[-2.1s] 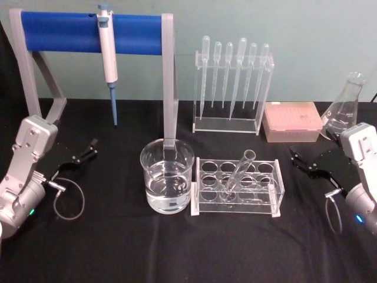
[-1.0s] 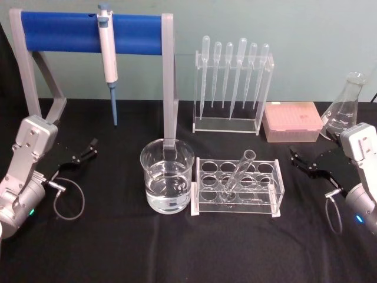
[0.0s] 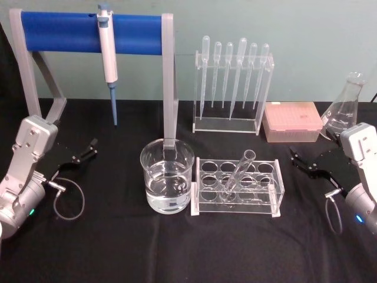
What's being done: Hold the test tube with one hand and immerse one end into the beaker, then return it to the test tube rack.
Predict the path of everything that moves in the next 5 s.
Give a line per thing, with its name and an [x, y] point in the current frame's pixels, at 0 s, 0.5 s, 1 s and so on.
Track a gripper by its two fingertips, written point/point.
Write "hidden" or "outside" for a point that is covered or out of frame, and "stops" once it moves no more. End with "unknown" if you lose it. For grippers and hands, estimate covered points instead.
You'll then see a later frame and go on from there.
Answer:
robot's right gripper: [293, 152]/[327, 134] [295, 146]/[329, 129] [298, 143]/[334, 121] [280, 182]/[307, 154] [259, 192]/[278, 162] [244, 189]/[262, 156] [228, 185]/[247, 153] [223, 179]/[243, 147] [224, 176]/[241, 148] [229, 168]/[237, 155] [231, 166]/[236, 158]

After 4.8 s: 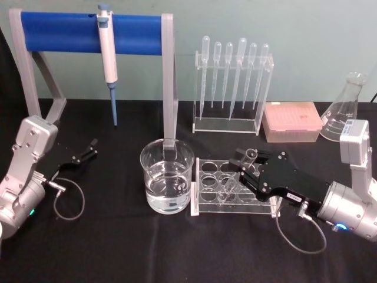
glass test tube: [237, 175] [239, 168] [239, 153] [236, 133] [234, 117] stops
robot's right gripper: [231, 166]/[236, 158] [232, 157]/[237, 149] [230, 139]/[234, 130] [229, 118]/[234, 109] [225, 100]/[229, 91] stops

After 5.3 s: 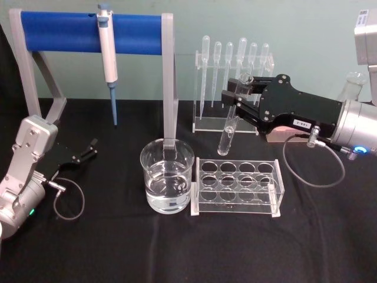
glass test tube: [234, 115] [234, 115] [234, 115] [234, 112] [233, 109] [207, 104] [178, 114] [172, 136] [170, 152] [170, 158] [172, 161]
robot's right gripper: [225, 99]/[230, 90] [225, 99]/[230, 90] [225, 99]/[230, 90] [225, 99]/[230, 90] [226, 96]/[230, 87] [197, 86]/[202, 77] [160, 99]/[165, 89] [161, 123]/[165, 114] [157, 141]/[160, 132] [158, 147]/[162, 138] [160, 153]/[164, 144]

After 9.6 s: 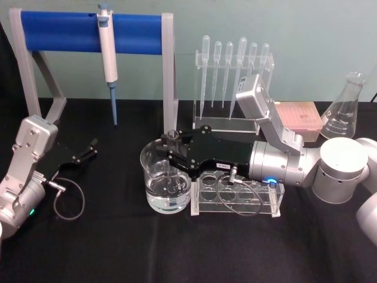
glass test tube: [173, 162] [173, 162] [173, 162] [173, 155] [174, 142] [176, 129] [197, 123] [232, 120] [236, 131] [241, 141] [243, 149]
robot's right gripper: [160, 152]/[164, 144] [160, 152]/[164, 144] [160, 152]/[164, 144] [160, 152]/[164, 144] [160, 148]/[164, 139] [160, 125]/[164, 115] [180, 85]/[185, 75] [222, 105]/[226, 95] [239, 126]/[243, 116] [238, 131]/[242, 121] [235, 137]/[239, 128]

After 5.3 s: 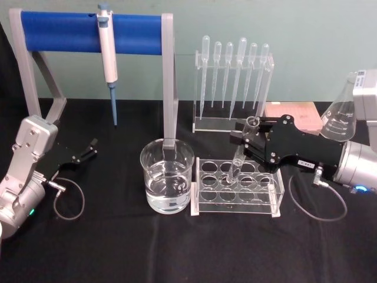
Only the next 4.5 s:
glass test tube: [242, 150] [240, 157] [236, 163] [236, 167] [236, 169] [235, 171] [235, 173] [234, 175] stops
robot's right gripper: [233, 139]/[237, 129] [231, 145]/[235, 136] [227, 152]/[231, 143] [228, 155]/[232, 146] [228, 161]/[233, 153] [229, 164]/[233, 155] [228, 164]/[232, 156] [226, 165]/[230, 156] [222, 170]/[232, 150] [220, 161]/[240, 121]

